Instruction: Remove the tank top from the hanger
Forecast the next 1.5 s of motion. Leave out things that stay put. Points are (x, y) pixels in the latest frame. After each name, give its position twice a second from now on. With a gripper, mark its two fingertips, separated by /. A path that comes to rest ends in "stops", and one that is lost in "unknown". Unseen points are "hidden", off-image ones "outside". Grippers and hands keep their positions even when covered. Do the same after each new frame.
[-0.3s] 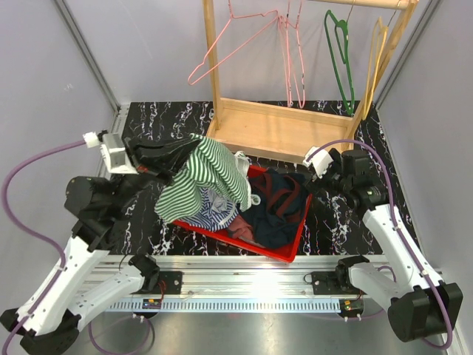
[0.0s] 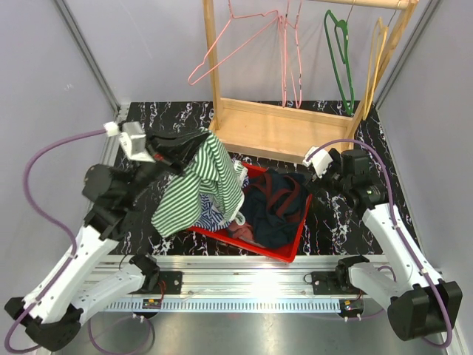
green and white striped tank top: (200, 183) (217, 202) (225, 206) (223, 202)
robot's left gripper: (209, 131)/(209, 131) (243, 174)/(243, 174) (237, 190)/(242, 191) (207, 156)/(228, 167)
robot's right gripper: (314, 189)/(331, 168) (315, 190)/(331, 170) (315, 190)/(331, 170) (320, 175)/(344, 160)

